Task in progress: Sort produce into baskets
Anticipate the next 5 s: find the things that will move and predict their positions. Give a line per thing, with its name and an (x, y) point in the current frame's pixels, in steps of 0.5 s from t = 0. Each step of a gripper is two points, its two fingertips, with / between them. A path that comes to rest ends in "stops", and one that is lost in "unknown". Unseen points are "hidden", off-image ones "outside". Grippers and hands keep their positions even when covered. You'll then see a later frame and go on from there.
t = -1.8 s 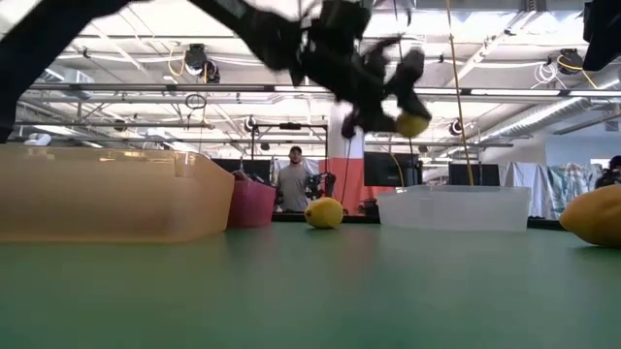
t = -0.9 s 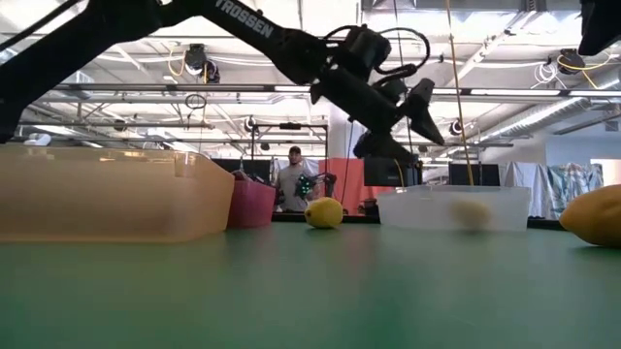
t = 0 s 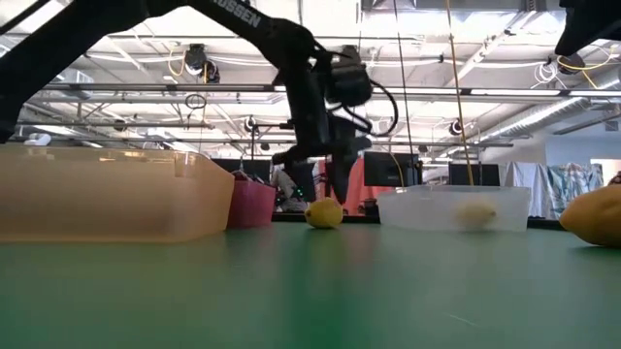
yellow lemon: (324, 213) (318, 213) (355, 191) (392, 170) (421, 160) (435, 159) (432, 209) (450, 209) (458, 208) stops
robot's left gripper: (314, 202)/(341, 202) (313, 214)/(341, 214) (324, 214)/(340, 213) (401, 173)/(418, 161) (418, 157)/(434, 145) (431, 156)/(449, 142) (422, 149)/(446, 131) (348, 148)/(371, 130) (198, 64)/(159, 11) outside outside
robot's right gripper: (564, 11)/(559, 54) (564, 9)/(560, 53) (564, 9)/(560, 53) outside/(577, 43) outside/(600, 40) outside/(596, 37) outside/(591, 37) outside/(556, 38) (542, 17)/(534, 53) (468, 36)/(466, 59) (448, 14)/(446, 49)

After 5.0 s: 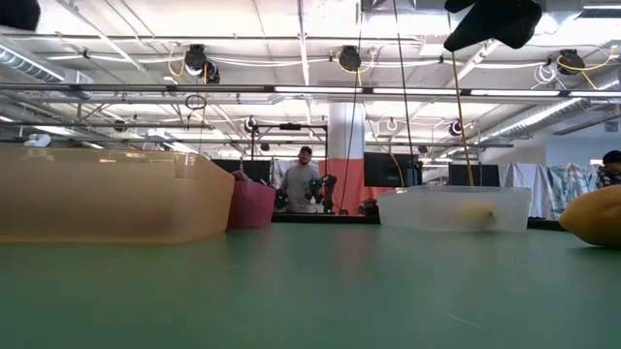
robot's left gripper: outside outside outside (285, 39)/(285, 38) (254, 19)/outside outside outside outside outside outside outside
robot's right gripper: (448, 14)/(446, 49) (449, 13)/(449, 49) (447, 15)/(448, 51) (469, 21)/(467, 58) (496, 26)/(496, 63) (463, 39)/(464, 65) (421, 38)/(428, 64) (426, 32)/(433, 63) (425, 31)/(433, 62) (432, 36)/(439, 66) (521, 57)/(516, 85)

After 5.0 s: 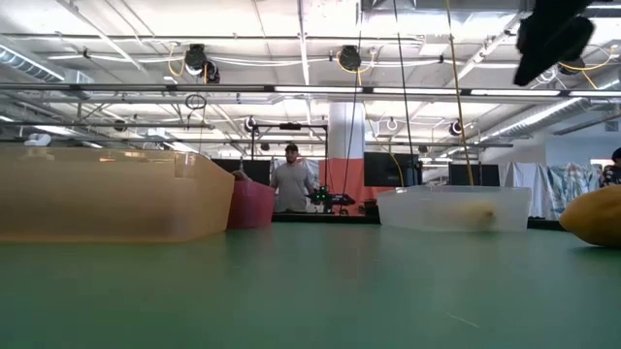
yellow lemon: (475, 213) (475, 213) (484, 213) (494, 213) (499, 213) stops
yellow lemon: hidden (415, 57) (435, 122) (454, 187) (461, 213) stops
orange-yellow lemon: (604, 216) (604, 216) (604, 216) (604, 216) (604, 216) (604, 216) (604, 216) (604, 216) (604, 216) (494, 126) (457, 164)
robot's left gripper: outside (415, 59)/(426, 35) (434, 134)/(449, 117) (435, 134)/(459, 117) (438, 119)/(463, 106) (398, 121)/(418, 105) (290, 20)/(288, 12) (208, 33)/(223, 1) (232, 56)/(252, 19) (270, 76)/(290, 33) (298, 60)/(319, 12)
robot's right gripper: (521, 57)/(516, 85) (564, 55)/(554, 83) (583, 33)/(589, 71) (581, 29)/(594, 66) (581, 37)/(592, 69) (585, 58)/(587, 84) (610, 109)/(595, 126) outside/(606, 203) outside (517, 129)/(506, 129) (450, 151)/(460, 145)

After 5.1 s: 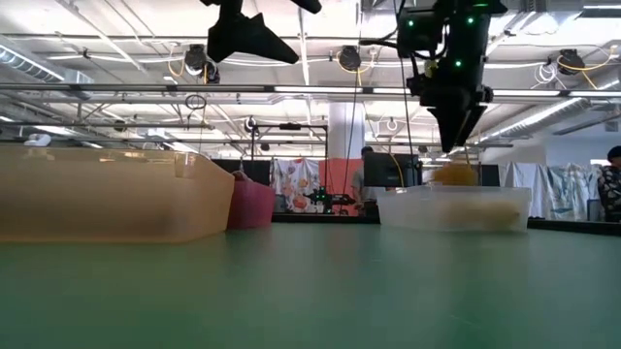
orange-yellow lemon: (453, 178) (451, 209) (442, 210) stops
yellow lemon: hidden hidden hidden hidden hidden hidden hidden (456, 94) (457, 163) (465, 202) (469, 205)
robot's left gripper: (298, 59)/(318, 11) (301, 54)/(321, 3) (307, 61)/(323, 14) (325, 62)/(340, 16) (327, 56)/(342, 8) (326, 57)/(342, 9) (327, 55)/(340, 9) (325, 52)/(338, 5) (263, 5)/outside outside (209, 27)/outside
robot's right gripper: (447, 152)/(459, 146) (449, 137)/(469, 148) outside outside outside outside (573, 58)/(541, 75) (448, 105)/(456, 104) (452, 169)/(461, 165) (459, 180)/(473, 170) (425, 115)/(445, 124)

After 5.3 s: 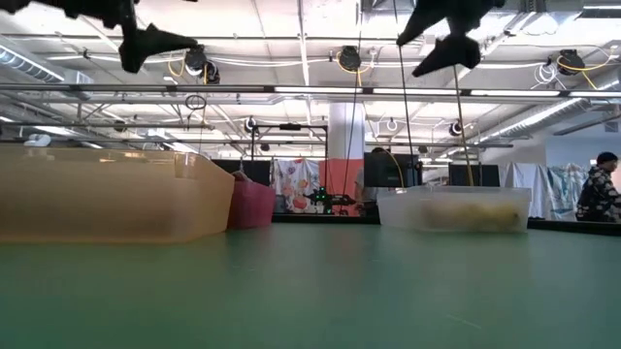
robot's left gripper: (199, 39)/outside (174, 60)/(170, 17) (162, 71)/(157, 30) (159, 72)/(154, 31) (159, 80)/(154, 38) (166, 93)/(158, 49) (159, 95)/(155, 81) (158, 92)/(156, 86) stops
robot's right gripper: (397, 50)/(413, 78) (426, 28)/(433, 70) (456, 36)/(457, 60) (470, 81)/(470, 82) (504, 77)/(504, 77) (510, 77)/(510, 77) (509, 85)/(509, 85) stops

